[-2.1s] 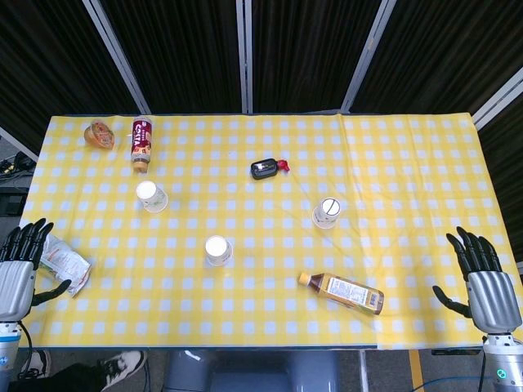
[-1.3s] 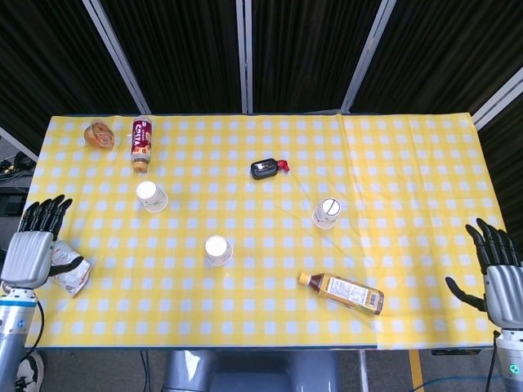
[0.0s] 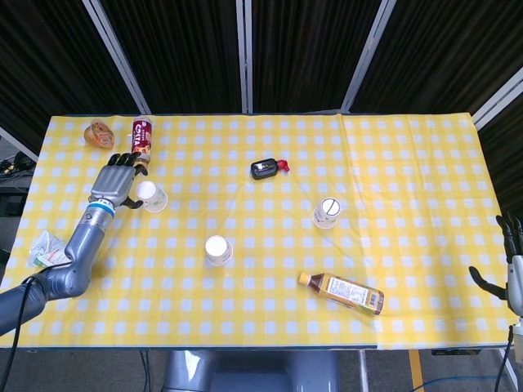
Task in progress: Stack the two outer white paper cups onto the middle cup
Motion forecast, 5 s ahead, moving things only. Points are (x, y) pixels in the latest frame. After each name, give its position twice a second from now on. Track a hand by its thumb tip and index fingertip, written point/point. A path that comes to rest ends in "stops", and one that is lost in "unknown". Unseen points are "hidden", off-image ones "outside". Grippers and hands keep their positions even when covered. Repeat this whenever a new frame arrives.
white paper cup: (152, 196) (153, 196) (163, 194) (192, 212) (205, 235) (213, 243) (217, 248) stops
left robot hand: (142, 202)/(147, 174) (147, 202)/(151, 177) (155, 198)/(162, 176) (181, 218)/(193, 196) (193, 240)/(208, 219) (200, 248)/(217, 228) (197, 248)/(221, 204) (155, 248)/(164, 199) (128, 249)/(130, 198) (122, 249)/(122, 198) (122, 249)/(122, 198)
right robot hand: (470, 267)/(497, 216) (472, 266)/(500, 216) (472, 267)/(499, 216) (474, 266)/(501, 216) (477, 266)/(505, 216) (477, 267)/(505, 217) (478, 268)/(506, 218) (469, 268)/(495, 217) (406, 234)/(410, 189) (353, 211)/(349, 174) (343, 221)/(338, 185)

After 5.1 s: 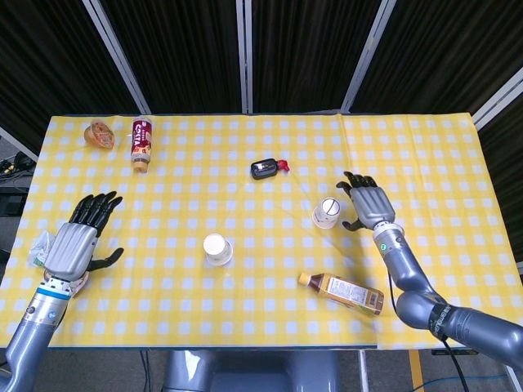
white paper cup with black line: (326, 213) (326, 213) (319, 214) (298, 215) (254, 233) (227, 241) (223, 239) (219, 243) stops
right robot hand: (342, 223)/(337, 186) (336, 225)/(330, 196) (326, 221)/(321, 198) (308, 224)/(301, 199) (267, 243)/(255, 217) (239, 250)/(225, 226) (235, 248)/(222, 224) (230, 253)/(213, 218) (248, 247)/(230, 200) (251, 241)/(237, 189) (244, 239)/(232, 184)

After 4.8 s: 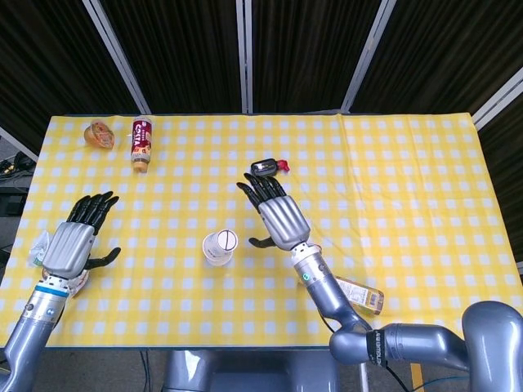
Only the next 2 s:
right robot hand: (249, 239)/(237, 184) (235, 240)/(223, 185) (220, 244)/(208, 189) (223, 243)/(212, 186) (247, 231)/(238, 174)

